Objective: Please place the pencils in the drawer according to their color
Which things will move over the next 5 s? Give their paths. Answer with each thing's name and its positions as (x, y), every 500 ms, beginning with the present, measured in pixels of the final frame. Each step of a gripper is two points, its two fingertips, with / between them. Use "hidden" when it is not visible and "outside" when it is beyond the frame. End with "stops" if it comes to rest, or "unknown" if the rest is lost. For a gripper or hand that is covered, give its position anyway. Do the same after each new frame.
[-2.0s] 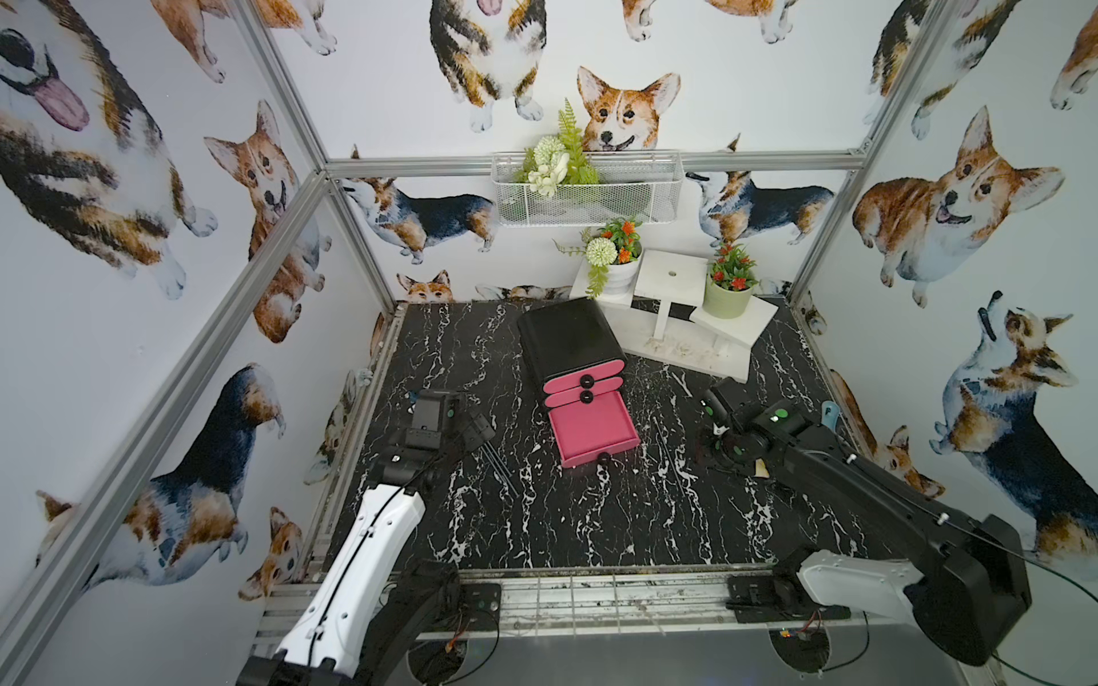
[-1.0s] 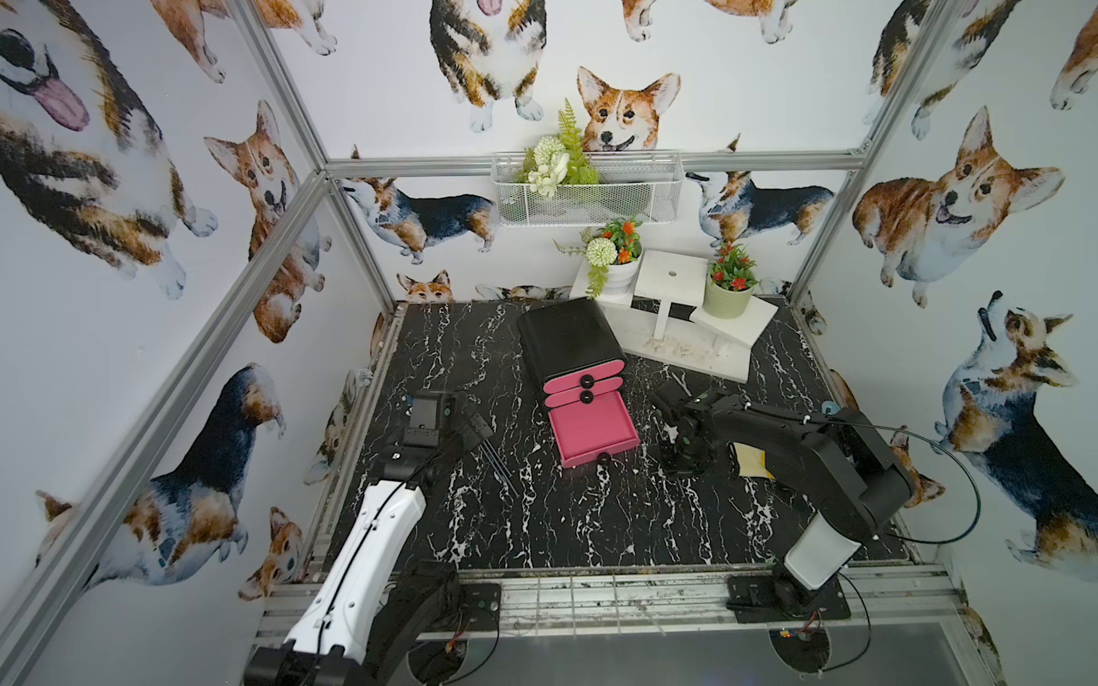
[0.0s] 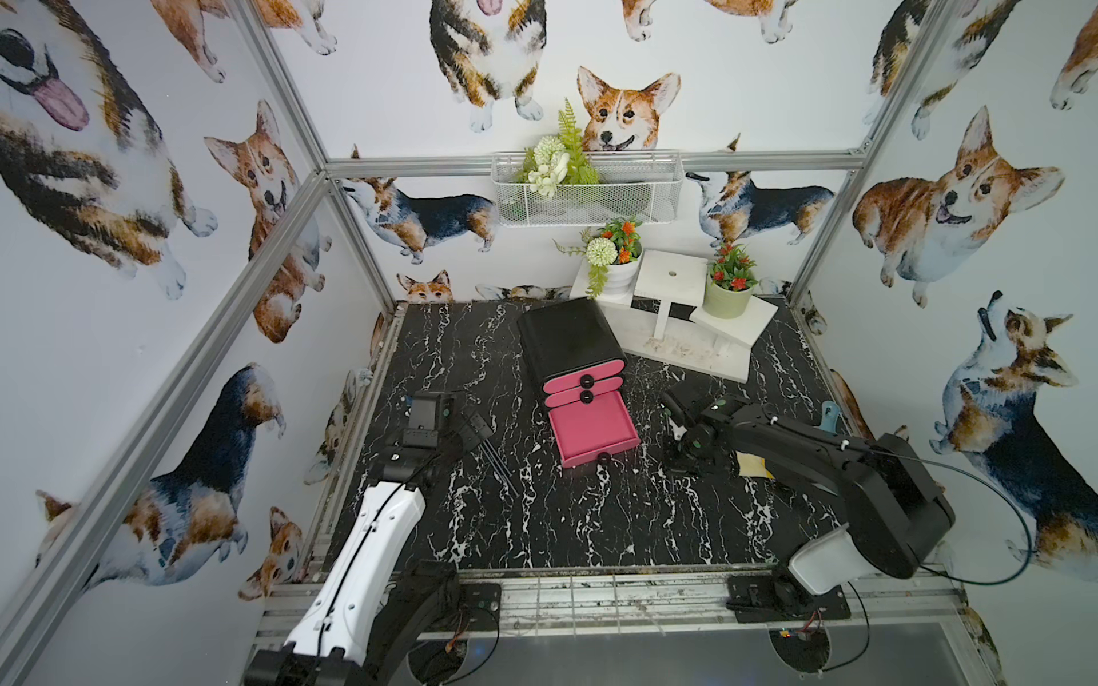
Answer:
black pencil: (664, 436) (628, 429) (609, 426) (602, 424) (585, 427) stops
left gripper: (463, 420)/(487, 434) (463, 420)/(487, 434) (463, 422)/(486, 435) (463, 422)/(486, 436) (462, 424)/(484, 438) (461, 429)/(483, 442) (460, 438)/(482, 450) (461, 447)/(481, 457) (467, 453)/(485, 460) stops
right gripper: (664, 460)/(669, 458) (628, 461)/(631, 456) (606, 454)/(610, 449) (599, 446)/(602, 441) (596, 436)/(600, 430) (604, 428)/(609, 420) (630, 421)/(636, 411) (657, 414)/(664, 401) (684, 408)/(690, 394) stops

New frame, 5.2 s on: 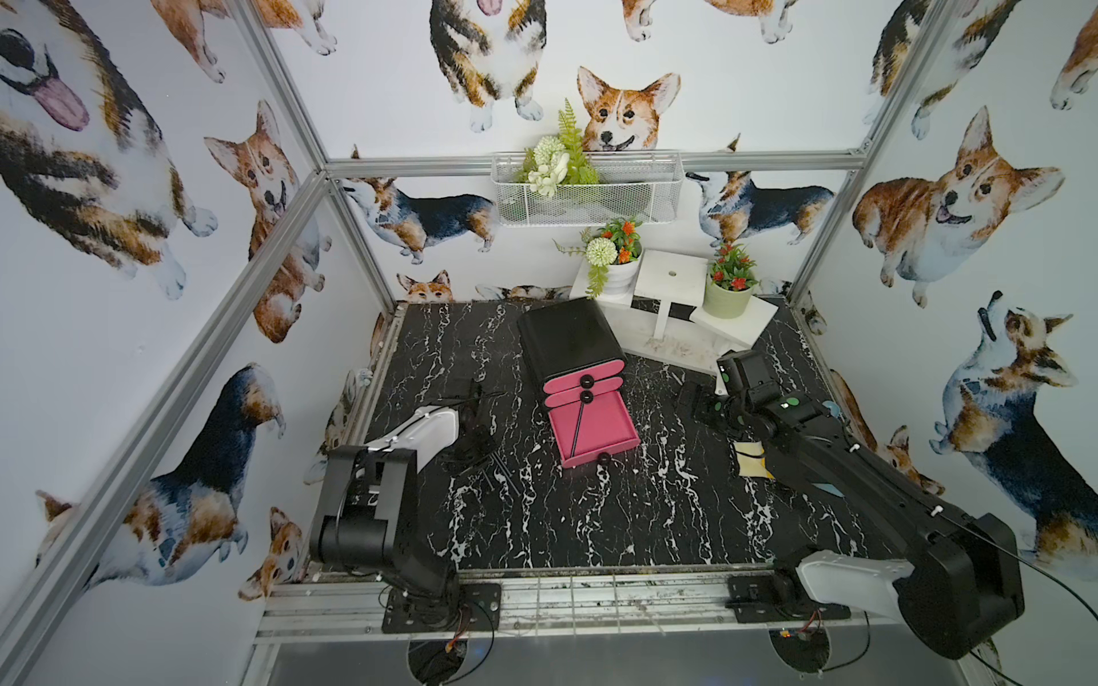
black pencil: (486, 449) (486, 449) (486, 449) (486, 449) (486, 449) (486, 449) (486, 449) (485, 446) (482, 428) (509, 401) (562, 400)
left gripper: (467, 461)/(484, 465) (465, 456)/(482, 459) (464, 450)/(480, 454) (464, 446)/(479, 449) (468, 447)/(482, 449) (471, 449)/(485, 448) (475, 449)/(486, 447) (478, 448)/(483, 448) (477, 438)/(482, 438) (503, 421)/(508, 423) (555, 418)/(560, 421)

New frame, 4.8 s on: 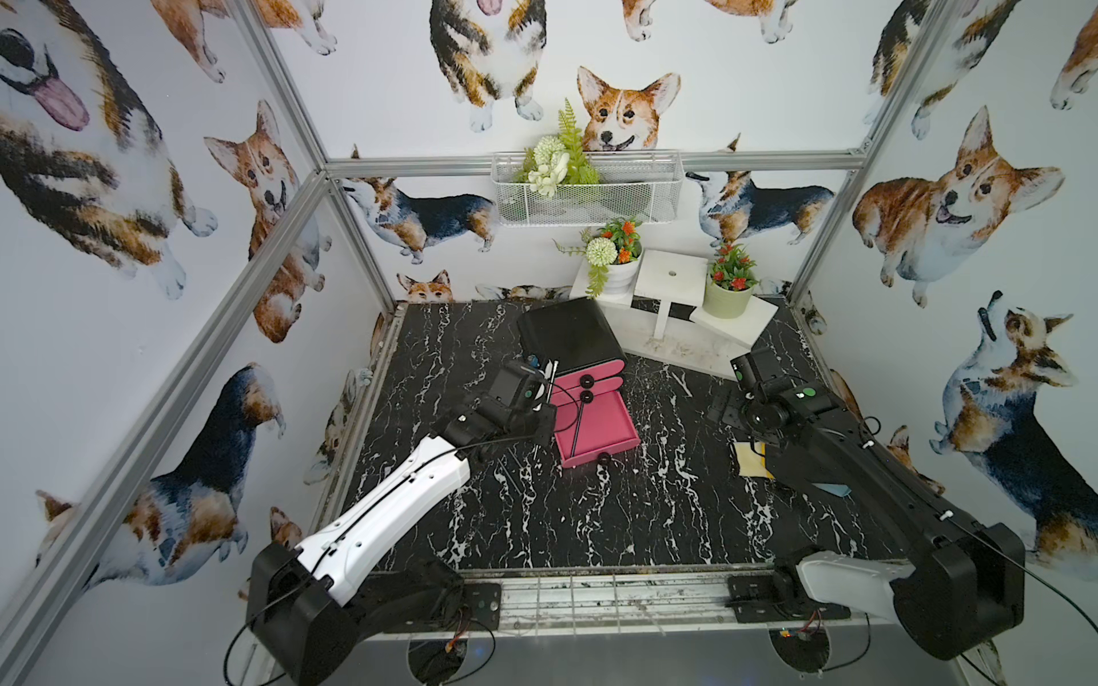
black pencil: (551, 391) (579, 414) (592, 433) stops
left gripper: (542, 415)/(547, 417) (573, 424)/(578, 426) (593, 430)/(597, 434) (594, 429)/(597, 433) (588, 420)/(599, 427) (592, 413)/(606, 424) (580, 424)/(590, 430) (558, 449)/(564, 454) stops

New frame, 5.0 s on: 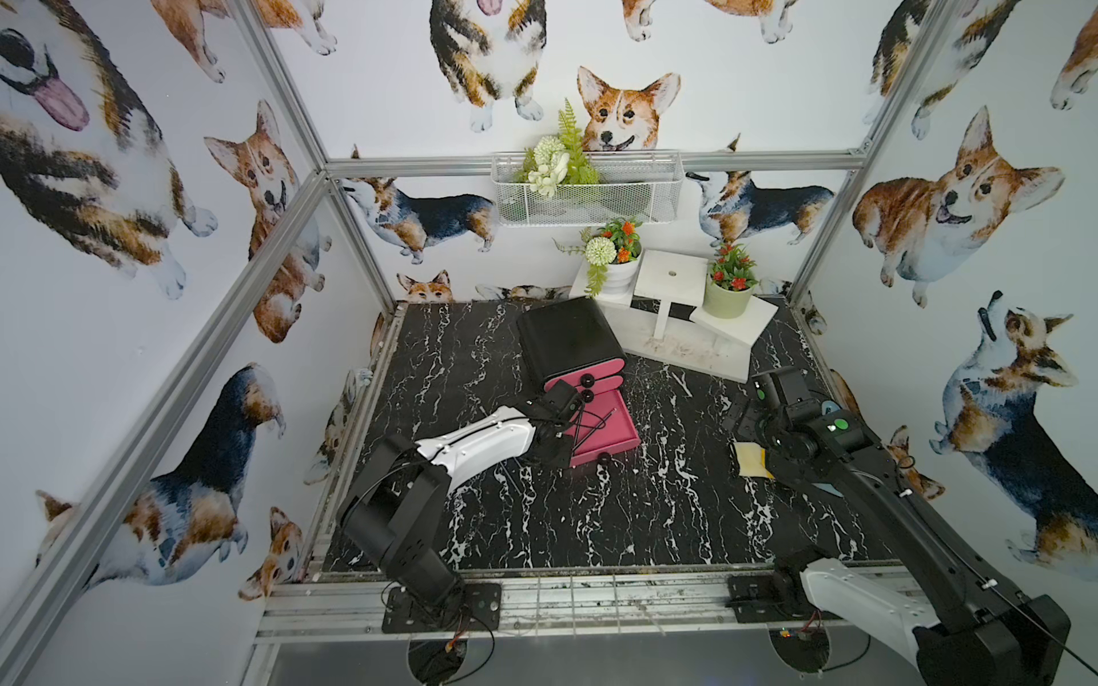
left gripper: (561, 449)/(566, 453) (566, 446)/(571, 450) (563, 449)/(568, 453) (561, 454)/(566, 458) (568, 451)/(573, 454) (571, 442)/(576, 446) (511, 446)/(527, 454) (501, 453)/(517, 460) (491, 460)/(508, 465) (491, 465)/(506, 469) (495, 468)/(502, 470)

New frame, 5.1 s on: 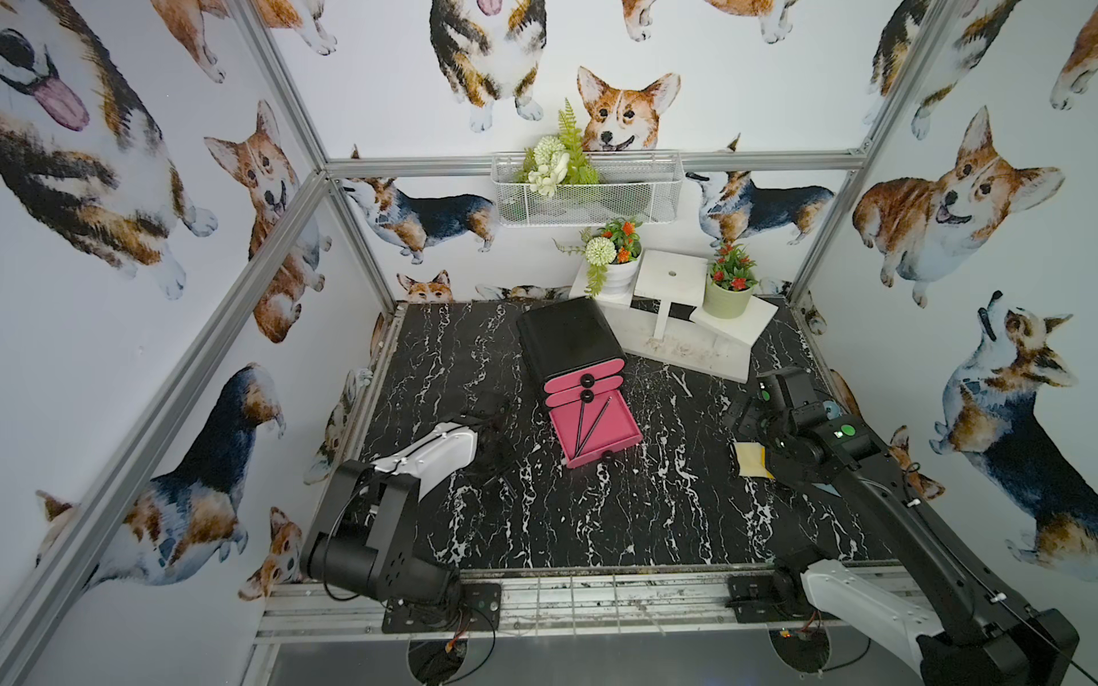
dark blue-gray pencil: (499, 468) (496, 432) (523, 376) (581, 401) (603, 416) (600, 424) stops
left gripper: (496, 468)/(501, 470) (491, 449)/(496, 451) (520, 410)/(525, 412) (570, 423)/(575, 426) (591, 430)/(596, 434) (593, 432)/(598, 436) (594, 434)/(599, 437) (584, 435)/(597, 443) (569, 443)/(582, 451) (558, 470)/(566, 477) (568, 461)/(575, 466)

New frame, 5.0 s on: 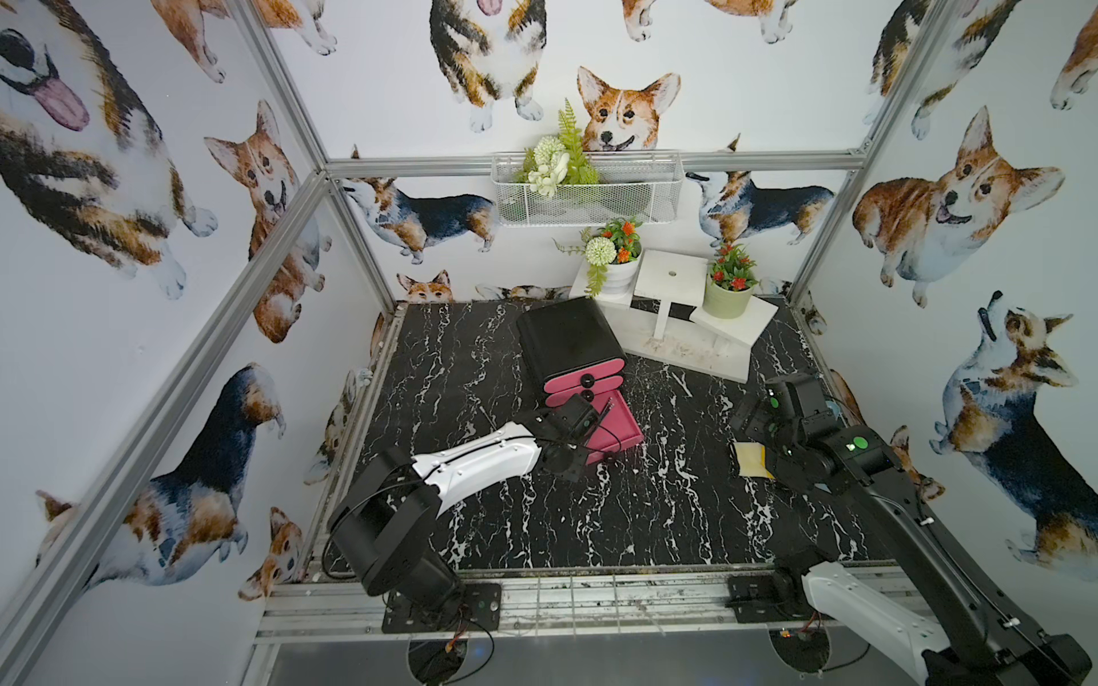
dark gray pencil: hidden hidden hidden hidden (496, 454) (496, 454) (495, 445) (492, 421) (507, 387) (587, 385) (601, 408)
left gripper: (568, 461)/(575, 466) (575, 453)/(582, 458) (546, 448)/(557, 452) (518, 442)/(532, 446) (489, 437)/(508, 441) (487, 443)/(502, 446) (487, 443)/(494, 445) (484, 432)/(489, 433) (504, 414)/(509, 416) (571, 415)/(577, 418) (586, 428)/(591, 431)

